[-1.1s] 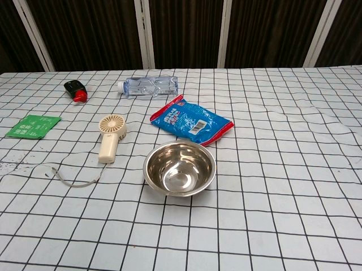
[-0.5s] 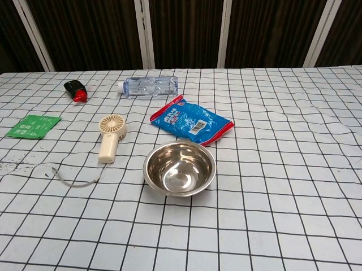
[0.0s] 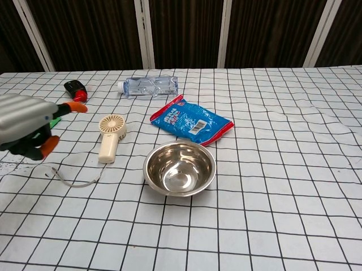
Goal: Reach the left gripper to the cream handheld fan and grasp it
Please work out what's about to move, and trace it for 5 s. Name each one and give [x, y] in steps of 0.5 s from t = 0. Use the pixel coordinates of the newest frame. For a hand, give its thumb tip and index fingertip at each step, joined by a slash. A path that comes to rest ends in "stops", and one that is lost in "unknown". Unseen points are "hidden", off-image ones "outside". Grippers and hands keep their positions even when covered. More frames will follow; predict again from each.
left robot hand: [58, 137]/[87, 110] [81, 146]/[103, 128] [84, 148]/[105, 131] [87, 149]/[107, 134] [87, 147]/[106, 131] [87, 144]/[107, 128] [90, 149]/[110, 133] [91, 151]/[110, 134] [90, 153]/[111, 135] [85, 155]/[107, 136] [83, 160]/[107, 134]

